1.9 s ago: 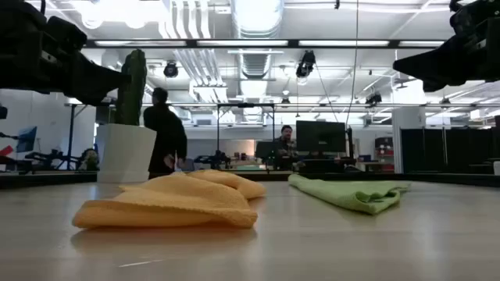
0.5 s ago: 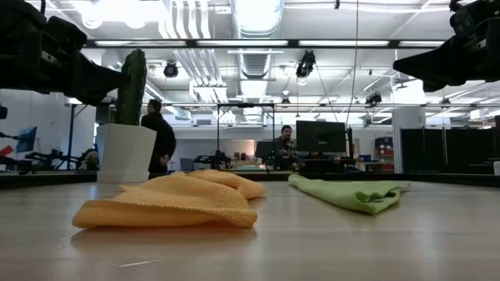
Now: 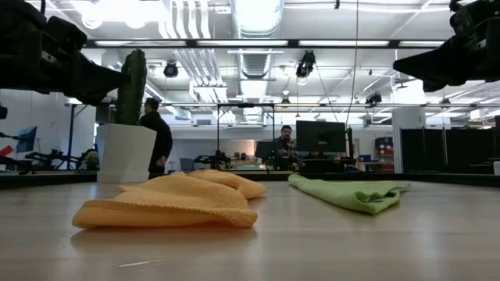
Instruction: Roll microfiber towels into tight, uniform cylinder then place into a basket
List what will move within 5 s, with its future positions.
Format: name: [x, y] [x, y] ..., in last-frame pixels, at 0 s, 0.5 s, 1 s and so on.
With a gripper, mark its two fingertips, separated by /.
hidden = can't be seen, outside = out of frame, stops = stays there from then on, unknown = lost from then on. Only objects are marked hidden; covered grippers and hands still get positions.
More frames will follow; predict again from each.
robot's left gripper: [130, 88]/[130, 88] [130, 88]/[130, 88] [130, 88]/[130, 88] [130, 88]/[130, 88] [130, 88]/[130, 88] [130, 88]/[130, 88] [130, 88]/[130, 88] [129, 19]/[129, 19] [136, 30]/[136, 30] [135, 26]/[135, 26] [137, 30]/[137, 30]
robot's right gripper: [393, 67]/[393, 67] [393, 67]/[393, 67] [393, 67]/[393, 67] [392, 67]/[392, 67] [403, 10]/[403, 10] [396, 14]/[396, 15] [378, 17]/[371, 28] [296, 21]/[295, 23] [213, 99]/[212, 99] [206, 162]/[207, 160] [218, 175]/[219, 174]

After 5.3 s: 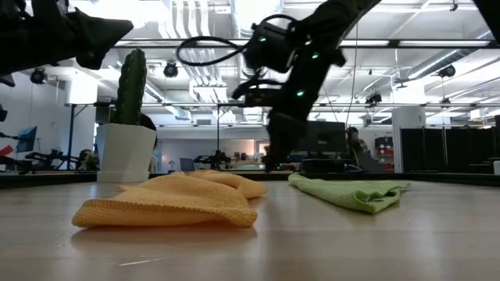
green microfiber towel: [353, 193] [353, 193] [411, 186] [342, 165] [246, 172] [255, 172] [298, 173] [341, 174] [374, 174] [391, 173] [396, 173]
robot's left gripper: [139, 33]/[139, 33] [138, 28]/[138, 28] [137, 26]/[137, 26] [135, 21]/[135, 21] [135, 20]/[135, 20] [135, 21]/[135, 21] stops
robot's right gripper: [269, 170]/[270, 166] [315, 184]/[313, 182] [392, 187]/[392, 187] [307, 113]/[307, 113] [297, 135]/[298, 131] [257, 164]/[259, 157] [327, 194]/[324, 183] [367, 133]/[369, 123] [357, 166]/[360, 165] [394, 177]/[394, 175] [366, 147]/[368, 146]

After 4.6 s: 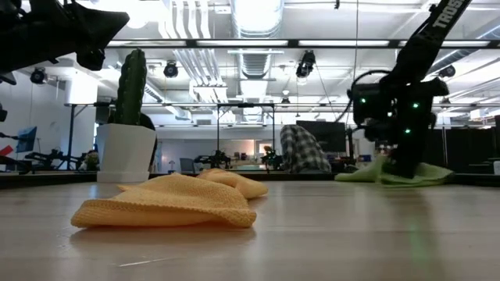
orange microfiber towel: [178, 200] [178, 200] [178, 200] [178, 200] [178, 200] [178, 200] [178, 199] [178, 199] [179, 198] [234, 195] [291, 192]
robot's right gripper: [408, 170]/[409, 168] [339, 129]/[342, 130] [279, 105]/[283, 113] [238, 173]/[245, 172] [228, 165]/[232, 168] [225, 163]/[230, 169] [222, 165]/[227, 174] [224, 163]/[226, 172] [227, 167]/[227, 169] [269, 164]/[269, 164] [336, 175]/[336, 175]

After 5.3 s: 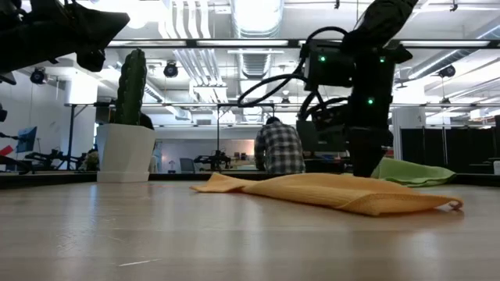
orange microfiber towel: [331, 193] [333, 193] [330, 193] [321, 192] [307, 185] [282, 166] [256, 177] [241, 200] stops
robot's left gripper: [137, 25]/[137, 25] [137, 25]/[137, 25] [137, 26]/[137, 26] [137, 26]/[137, 26] [137, 26]/[137, 26] [137, 26]/[137, 26] [137, 26]/[137, 26] [137, 26]/[137, 26] [137, 27]/[137, 27] [140, 32]/[140, 32] [143, 37]/[143, 37]
robot's right gripper: [360, 190]/[359, 189] [264, 118]/[267, 119] [252, 181]/[252, 173] [243, 189]/[242, 181] [240, 180]/[240, 180] [180, 130]/[180, 130] [127, 159]/[129, 160] [133, 103]/[140, 116] [306, 135]/[297, 136] [365, 153]/[342, 141] [351, 197]/[327, 171]

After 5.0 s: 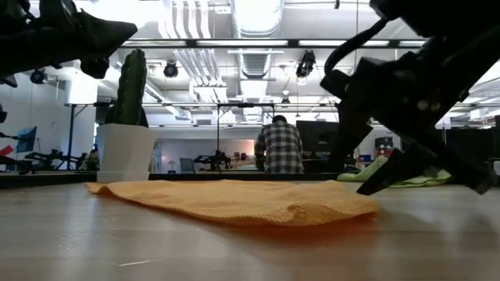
orange microfiber towel: [240, 200] [235, 187] [222, 184] [212, 190] [212, 190] [212, 190] [212, 190] [214, 190] [234, 197] [281, 214] [296, 216]
robot's right gripper: [351, 197]/[327, 171] [306, 159]/[292, 140] [254, 143]/[252, 137] [316, 164]/[305, 158] [334, 185]/[323, 178] [325, 189]/[315, 183] [328, 193]/[318, 191] [329, 211]/[322, 209] [375, 178]/[375, 178] outside outside

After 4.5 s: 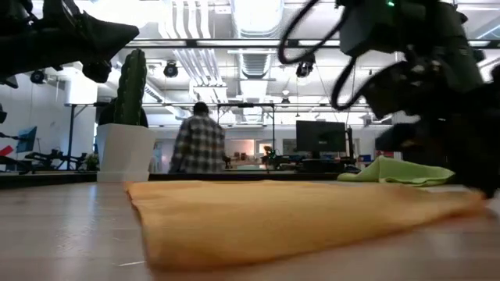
orange microfiber towel: [281, 214] [296, 216] [311, 219] [313, 219] [312, 218] [307, 217] [302, 216] stops
robot's left gripper: [144, 40]/[144, 40] [144, 40]/[144, 40] [160, 51]/[160, 51] [205, 84]/[205, 84] [214, 119]/[214, 119] [199, 169]/[199, 169] [194, 173]/[194, 173] [214, 134]/[214, 134] [165, 80]/[165, 80] [169, 191]/[120, 211] [178, 225]/[99, 275]
robot's right gripper: outside outside outside outside outside outside/[483, 136] [497, 141]/[446, 145] outside outside outside outside

